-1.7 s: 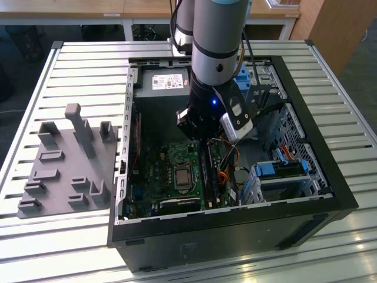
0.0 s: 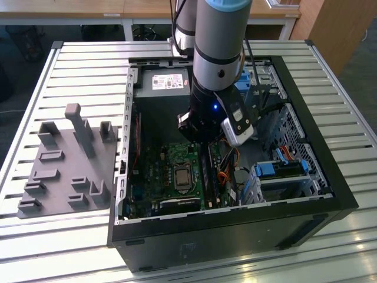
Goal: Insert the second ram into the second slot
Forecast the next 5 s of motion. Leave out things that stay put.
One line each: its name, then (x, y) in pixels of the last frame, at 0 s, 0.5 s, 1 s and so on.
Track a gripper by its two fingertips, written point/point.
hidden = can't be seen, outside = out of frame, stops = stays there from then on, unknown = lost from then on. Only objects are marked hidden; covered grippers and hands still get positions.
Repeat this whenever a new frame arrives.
black robot gripper: (203, 160)/(206, 160) (204, 163)/(207, 163) (204, 166)/(207, 166) (204, 168)/(207, 168) (204, 169)/(207, 169) stops

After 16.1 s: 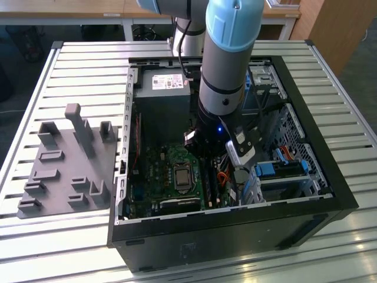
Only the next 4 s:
black robot gripper: (207, 175)/(210, 175) (207, 176)/(210, 176) (207, 176)/(210, 176) (207, 174)/(210, 174) (207, 173)/(210, 173) (207, 171)/(210, 171) (208, 170)/(211, 170) (208, 168)/(211, 168) (208, 167)/(211, 167)

